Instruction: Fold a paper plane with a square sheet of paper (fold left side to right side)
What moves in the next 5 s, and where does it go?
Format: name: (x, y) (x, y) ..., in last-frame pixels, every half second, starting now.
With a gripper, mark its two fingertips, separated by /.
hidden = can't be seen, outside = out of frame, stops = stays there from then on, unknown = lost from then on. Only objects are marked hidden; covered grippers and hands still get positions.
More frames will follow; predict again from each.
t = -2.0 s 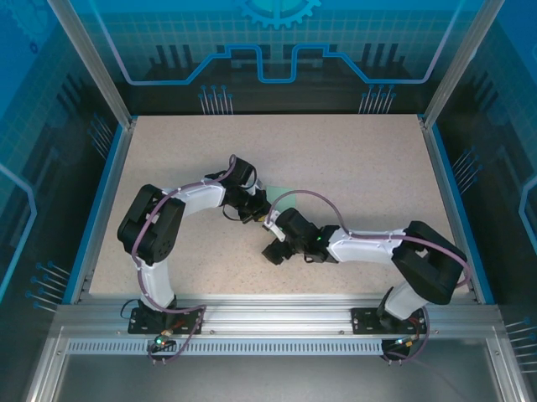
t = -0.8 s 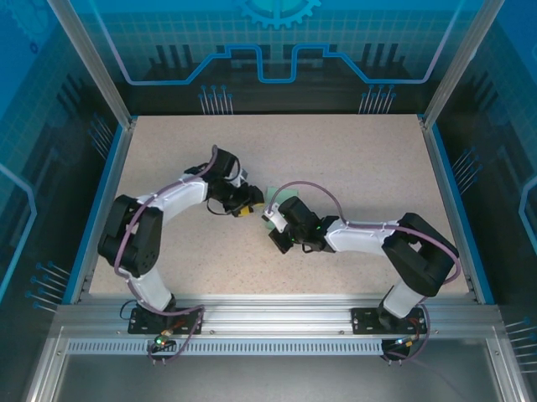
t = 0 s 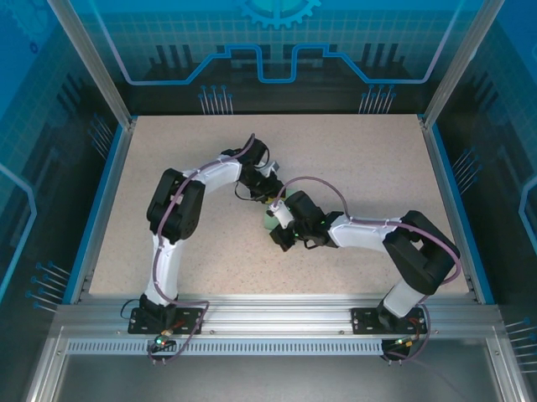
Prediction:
robot's right gripper: (272, 235)/(272, 234) (277, 233)/(277, 233) (285, 226)/(285, 226) (289, 227)/(289, 226) (290, 225)/(290, 225) (291, 224)/(291, 224) (292, 224)/(292, 224) (293, 225)/(293, 225) (291, 223)/(292, 223) (290, 220)/(290, 220) (291, 225)/(292, 225)

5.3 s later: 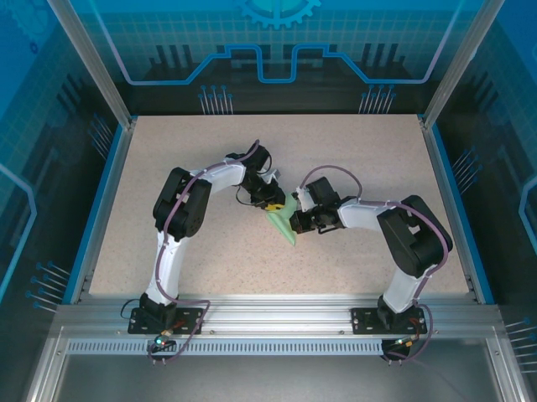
robot's left gripper: (279, 209)/(283, 208) (279, 209)/(283, 208) (279, 209)/(284, 208) (279, 209)/(284, 208) (279, 209)/(284, 208) (279, 209)/(284, 208) (279, 209)/(284, 208) (279, 209)/(284, 208) (279, 209)/(284, 208) (278, 207)/(285, 205) (268, 200)/(272, 199)

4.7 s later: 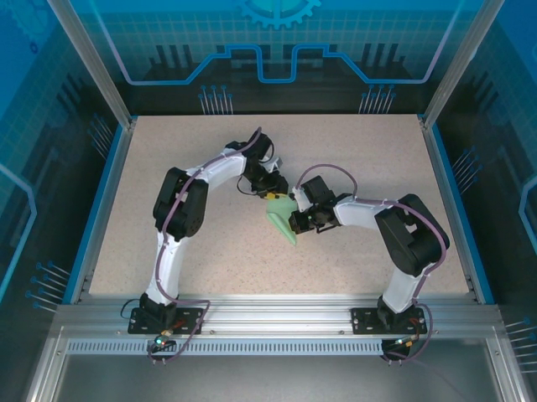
robot's left gripper: (277, 198)/(285, 196) (271, 210)/(274, 209) (278, 216)/(280, 216) (276, 221)/(279, 220) stops
robot's right gripper: (292, 226)/(292, 226) (291, 225)/(291, 225) (290, 225)/(291, 225) (290, 225)/(291, 225) (291, 225)/(291, 225) (291, 223)/(297, 222) (288, 224)/(294, 224) (279, 233)/(281, 233) (281, 234)/(282, 234) (282, 236)/(284, 236) (286, 243)/(288, 243)

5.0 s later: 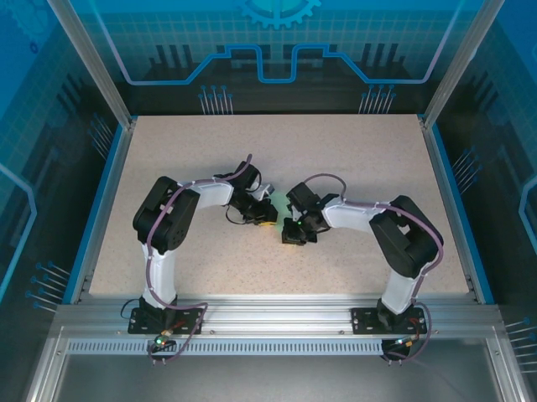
robot's left gripper: (273, 224)/(276, 223) (273, 224)/(276, 223) (273, 224)/(276, 223) (271, 220)/(275, 220) (280, 232)/(283, 232) (279, 230)/(281, 230) (271, 224)/(274, 224) (258, 212)/(263, 211) (250, 219)/(262, 214) (260, 228)/(271, 220) (273, 222)/(282, 216)
robot's right gripper: (286, 243)/(287, 243) (295, 249)/(297, 250) (285, 237)/(287, 238) (288, 241)/(289, 241) (288, 241)/(289, 241) (289, 241)/(289, 241) (291, 241)/(291, 241) (294, 244)/(298, 244) (297, 216)/(311, 214) (294, 220)/(297, 220) (298, 220)/(300, 220)

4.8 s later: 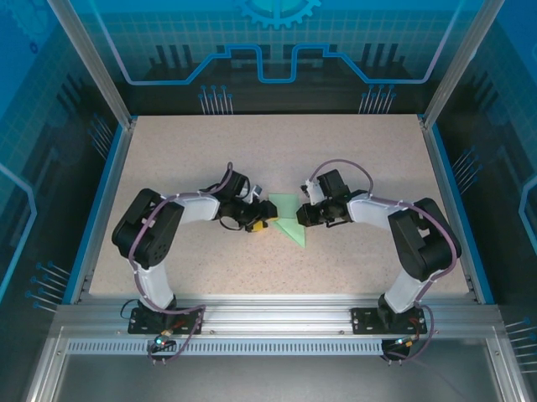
robot's left gripper: (267, 226)/(278, 219) (277, 220)/(284, 215) (279, 218)/(283, 216) (280, 215)/(284, 212) (278, 216)/(284, 212) (258, 202)/(268, 195) (270, 223)/(279, 217) (276, 221)/(285, 216) stops
robot's right gripper: (298, 219)/(300, 219) (298, 218)/(307, 216) (290, 234)/(301, 229) (291, 237)/(301, 233) (295, 236)/(299, 235) (293, 238)/(295, 237) (293, 239)/(294, 239) (292, 240)/(294, 239) (290, 240)/(294, 239) (293, 226)/(302, 225) (285, 223)/(292, 223)

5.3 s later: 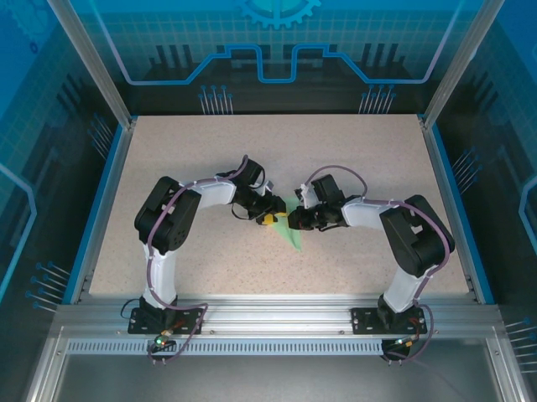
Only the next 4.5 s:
robot's left gripper: (276, 221)/(285, 216) (276, 221)/(285, 216) (276, 221)/(285, 216) (276, 221)/(285, 216) (274, 218)/(283, 214) (288, 209)/(289, 208) (287, 214)/(288, 213) stops
robot's right gripper: (288, 224)/(289, 224) (295, 223)/(296, 223) (297, 224)/(297, 224) (296, 223)/(297, 223) (296, 223)/(297, 223) (296, 223)/(297, 223) (296, 223)/(297, 223) (297, 215)/(303, 215) (288, 238)/(293, 238) (288, 241)/(294, 242)

